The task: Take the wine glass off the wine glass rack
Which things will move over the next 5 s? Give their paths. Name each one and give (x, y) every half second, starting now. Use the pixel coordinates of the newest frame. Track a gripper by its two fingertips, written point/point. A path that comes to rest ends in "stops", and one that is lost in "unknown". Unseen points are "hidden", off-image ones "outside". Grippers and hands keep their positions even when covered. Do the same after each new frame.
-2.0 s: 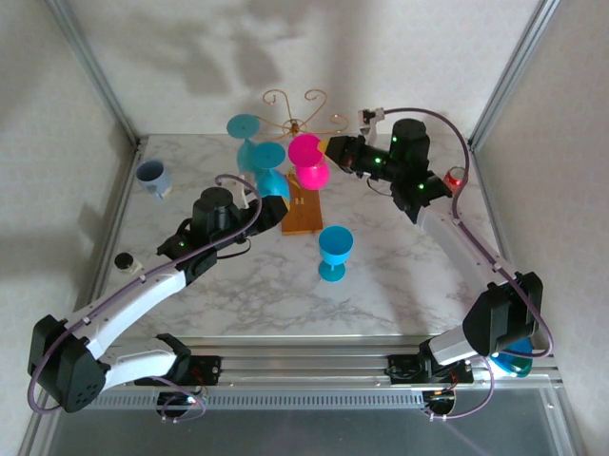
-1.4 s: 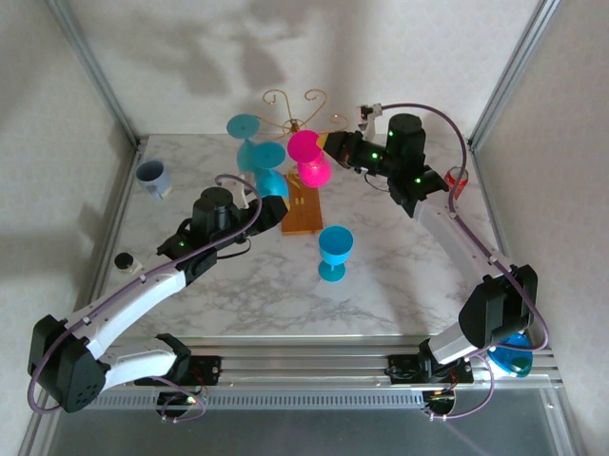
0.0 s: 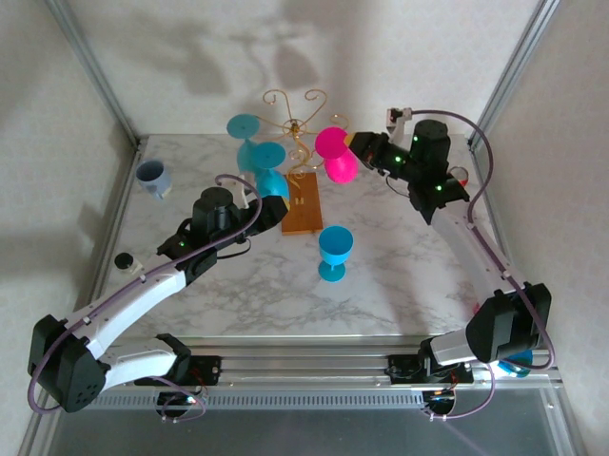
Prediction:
pink wine glass: (337, 156) (359, 169) (372, 180) (349, 202) (316, 218) (295, 220) (289, 225) (288, 224) (291, 224) (293, 224) (296, 224)
robot's left gripper: (279, 207)/(287, 202) (277, 208)/(285, 204) (270, 218)/(278, 214) (260, 229)/(268, 224) (246, 254)/(255, 247) (235, 264)/(245, 257) (243, 266)/(252, 258) (256, 266)/(263, 257) (263, 263)/(267, 255) (265, 262)/(268, 258) (268, 258)/(268, 257)
robot's right gripper: (346, 141)/(346, 141) (365, 158)/(365, 158) (372, 171)/(372, 171) (341, 206)/(341, 206) (298, 259)/(298, 259) (278, 269)/(278, 269) (273, 273)/(273, 273) stops

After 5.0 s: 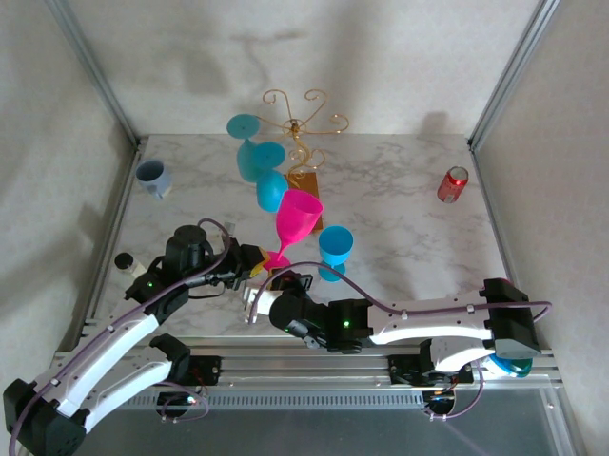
pink wine glass: (296, 224) (298, 237) (293, 244) (292, 246) (290, 245) (289, 245) (288, 244) (287, 240) (283, 246) (282, 253) (283, 257)
robot's left gripper: (268, 258)/(268, 257) (267, 264)/(267, 264) (264, 271)/(264, 271) (262, 267)/(262, 267) (259, 264)/(259, 264) (259, 264)/(259, 264) (258, 263)/(258, 263) (250, 267)/(256, 260) (228, 277)/(235, 270) (222, 275)/(229, 268) (223, 275)/(230, 268)
robot's right gripper: (271, 272)/(271, 272) (274, 279)/(278, 266) (278, 273)/(288, 255) (304, 237)/(320, 222) (287, 249)/(301, 235) (283, 250)/(295, 239) (286, 243)/(288, 241) (287, 237)/(287, 237) (278, 245)/(278, 245) (275, 258)/(275, 258) (277, 266)/(277, 266)

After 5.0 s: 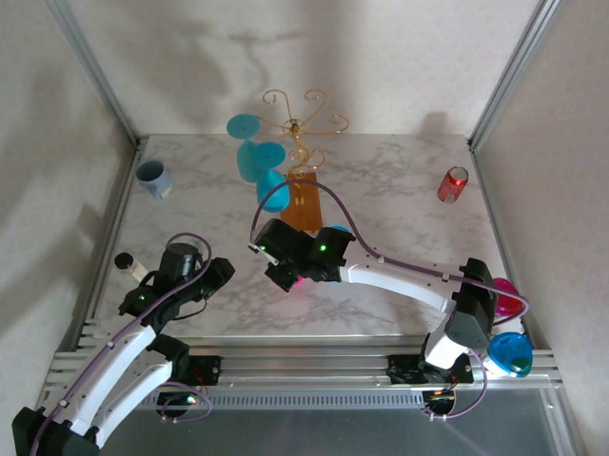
robot's left gripper: (223, 274)/(230, 268) (224, 274)/(231, 267) (224, 274)/(231, 267) (224, 274)/(231, 267) (224, 274)/(230, 267) (224, 273)/(231, 267) (222, 259)/(229, 252) (220, 217)/(227, 210) (228, 189)/(236, 181) (230, 180)/(237, 173) (231, 182)/(238, 175)
robot's right gripper: (277, 266)/(277, 266) (273, 266)/(273, 266) (273, 266)/(273, 266) (271, 270)/(276, 263) (271, 271)/(279, 260) (269, 267)/(280, 253) (270, 242)/(286, 227) (293, 192)/(309, 186) (285, 159)/(296, 159) (280, 160)/(290, 162) (279, 156)/(288, 158)

